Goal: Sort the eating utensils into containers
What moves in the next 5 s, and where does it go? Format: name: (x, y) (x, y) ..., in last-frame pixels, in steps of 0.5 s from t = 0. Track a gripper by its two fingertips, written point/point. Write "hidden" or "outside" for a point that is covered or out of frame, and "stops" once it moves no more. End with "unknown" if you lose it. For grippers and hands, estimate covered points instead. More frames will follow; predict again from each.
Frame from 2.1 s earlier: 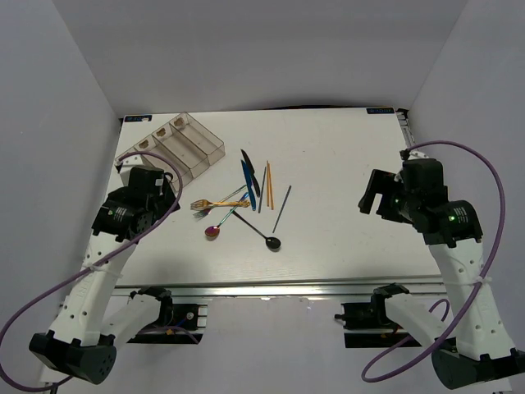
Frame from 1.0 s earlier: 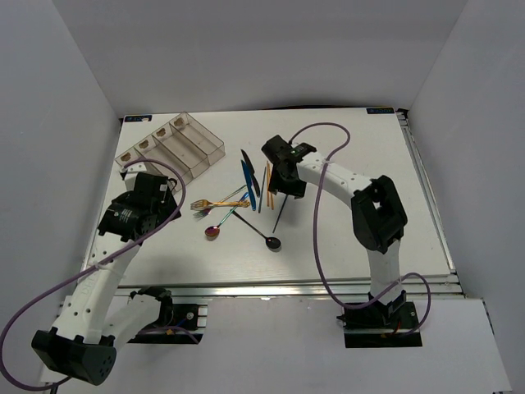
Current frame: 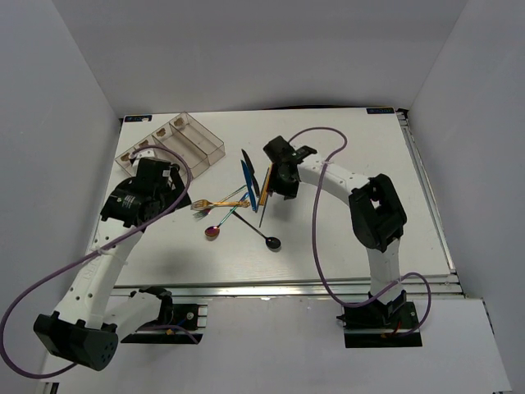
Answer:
dark blue chopstick: (266, 204) (266, 204) (270, 205) (278, 203) (281, 202) (274, 199) (256, 195) (236, 188) (186, 160) (148, 164) (145, 178)
robot's left gripper: (154, 210)/(183, 199) (150, 213)/(179, 202) (149, 216)/(178, 204) (150, 216)/(179, 205) (169, 204)/(196, 193) (211, 185)/(229, 173) (229, 179)/(242, 165) (240, 172)/(240, 172) (152, 137)/(152, 137) (127, 163)/(128, 163) (128, 165)/(128, 165)
robot's right gripper: (272, 195)/(284, 198) (262, 204)/(270, 206) (267, 211)/(273, 211) (279, 207)/(279, 207) (284, 206)/(284, 206) (275, 204)/(275, 204) (251, 201)/(251, 201) (243, 197)/(246, 197) (277, 212)/(294, 214) (290, 221)/(308, 221) (293, 217)/(312, 219)

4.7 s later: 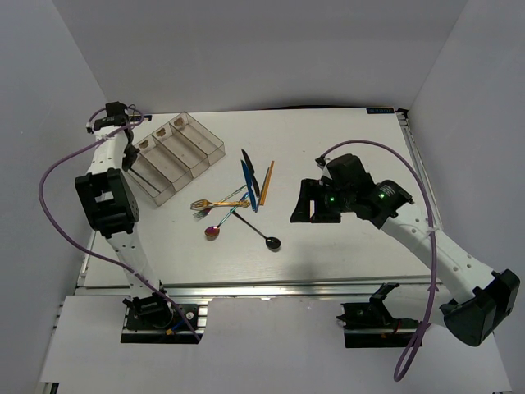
orange chopstick: (267, 183) (267, 183) (267, 183) (267, 183) (267, 183) (267, 183) (270, 187) (275, 194) (251, 186) (229, 182) (166, 172)
robot's left gripper: (126, 169)/(127, 169) (124, 173)/(133, 165) (136, 161)/(156, 143) (148, 203)/(172, 185) (148, 210)/(173, 193) (150, 211)/(175, 194) (153, 214)/(178, 198) (170, 206)/(194, 190) (239, 187)/(256, 173) (239, 177)/(239, 177) (137, 161)/(137, 161)
robot's right gripper: (291, 219)/(310, 219) (292, 216)/(313, 219) (282, 195)/(303, 197) (273, 190)/(283, 191) (268, 192)/(276, 193) (265, 193)/(272, 194) (266, 196)/(271, 196) (278, 205)/(278, 205) (250, 192)/(250, 192) (238, 196)/(245, 196) (254, 195)/(275, 196)

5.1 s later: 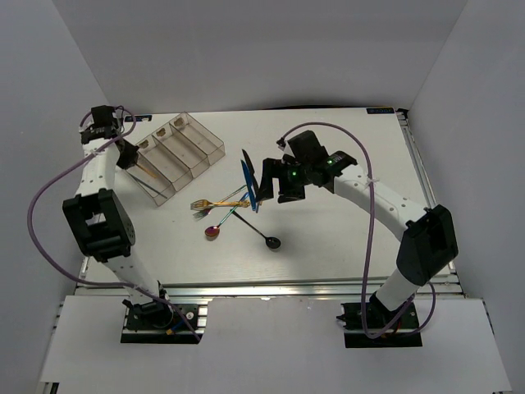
orange chopstick: (141, 167) (145, 184) (143, 187) hidden hidden hidden hidden hidden hidden hidden hidden
orange chopstick: (264, 183) (264, 183) (264, 183) (264, 183) (264, 183) (263, 183) (262, 183) (263, 183) (266, 183) (278, 187) (282, 193)
robot's left gripper: (134, 163)/(134, 163) (133, 175)/(141, 165) (131, 172)/(149, 153) (151, 202)/(174, 186) (156, 208)/(180, 194) (157, 210)/(182, 196) (157, 210)/(182, 196) (157, 210)/(182, 197) (157, 210)/(182, 197) (164, 210)/(189, 196) (187, 207)/(209, 192)
robot's right gripper: (257, 199)/(278, 200) (260, 200)/(281, 200) (257, 179)/(276, 180) (266, 188)/(275, 188) (265, 192)/(274, 192) (263, 191)/(272, 192) (260, 190)/(269, 191) (262, 193)/(269, 194) (268, 195)/(273, 196) (283, 202)/(283, 202) (292, 213)/(292, 213)

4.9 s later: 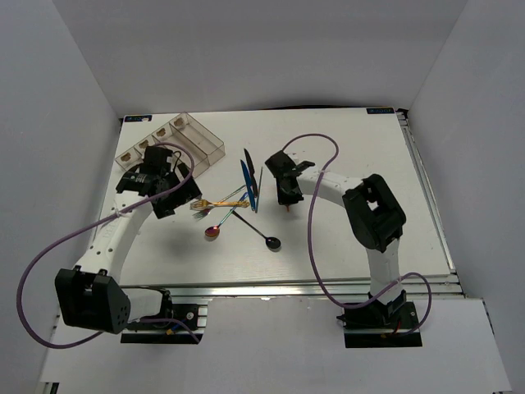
orange chopstick: (284, 190) (275, 204) (256, 188) (214, 176) (166, 173) (144, 180) (142, 184) hidden hidden hidden (142, 184)
dark blue chopstick: (259, 190) (259, 190) (259, 190) (259, 190) (259, 190) (259, 190) (259, 190) (259, 190) (258, 190) (265, 192) (244, 178)
robot's left gripper: (174, 211)/(198, 197) (230, 193)/(246, 179) (245, 194)/(260, 182) (247, 179)/(247, 179) (136, 166)/(136, 166) (133, 177)/(143, 165) (140, 170)/(161, 152) (148, 207)/(172, 191) (153, 216)/(179, 202) (160, 215)/(186, 202) (230, 183)/(248, 169)
robot's right gripper: (290, 205)/(290, 205) (282, 220)/(282, 220) (264, 206)/(264, 206) (257, 201)/(267, 200) (283, 199)/(299, 199) (285, 201)/(302, 200) (266, 186)/(284, 186) (258, 201)/(269, 200) (255, 202)/(264, 202) (268, 205)/(268, 205) (250, 192)/(250, 192)

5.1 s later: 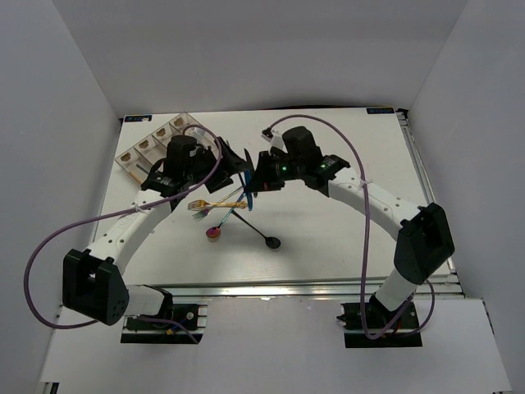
dark blue chopstick: (240, 175) (231, 178) (178, 176) (152, 176) stops
black spoon: (258, 231) (258, 231) (258, 231) (258, 231) (258, 231) (258, 231) (258, 230) (254, 218) (238, 204) (196, 168) (165, 151)
robot's left gripper: (233, 180)/(250, 166) (239, 172)/(240, 172) (144, 170)/(144, 170) (137, 179)/(148, 168) (139, 166)/(161, 148) (151, 230)/(176, 213) (153, 235)/(178, 218) (210, 205)/(226, 189) (241, 189)/(241, 189) (183, 148)/(183, 148) (155, 147)/(155, 147)
robot's right gripper: (246, 189)/(246, 189) (236, 190)/(245, 191) (275, 183)/(291, 185) (279, 187)/(295, 188) (264, 206)/(281, 201) (258, 234)/(266, 226) (260, 230)/(260, 230) (249, 214)/(249, 214) (236, 202)/(236, 202) (271, 189)/(295, 187) (286, 205)/(311, 202)

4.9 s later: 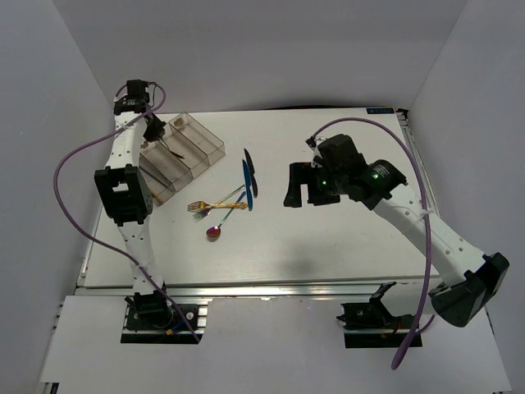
black spoon: (166, 145) (165, 167) stops
iridescent spoon: (226, 217) (226, 217) (226, 217) (226, 217) (226, 217) (226, 217) (227, 216) (238, 219) (247, 222) (243, 219) (251, 227)
robot's left gripper: (159, 138)/(159, 138) (148, 160)/(160, 148) (146, 150)/(167, 131) (145, 211)/(168, 191) (140, 227)/(165, 208) (148, 230)/(173, 212) (153, 228)/(178, 209) (160, 222)/(184, 205) (162, 218)/(187, 201) (160, 221)/(185, 203) (158, 223)/(182, 205)
robot's right gripper: (285, 202)/(310, 200) (285, 206)/(310, 202) (267, 199)/(291, 195) (227, 211)/(246, 203) (228, 214)/(245, 211) (226, 224)/(242, 222) (219, 216)/(234, 216) (227, 219)/(241, 220) (255, 236)/(264, 235) (242, 226)/(245, 224) (252, 230)/(252, 230)

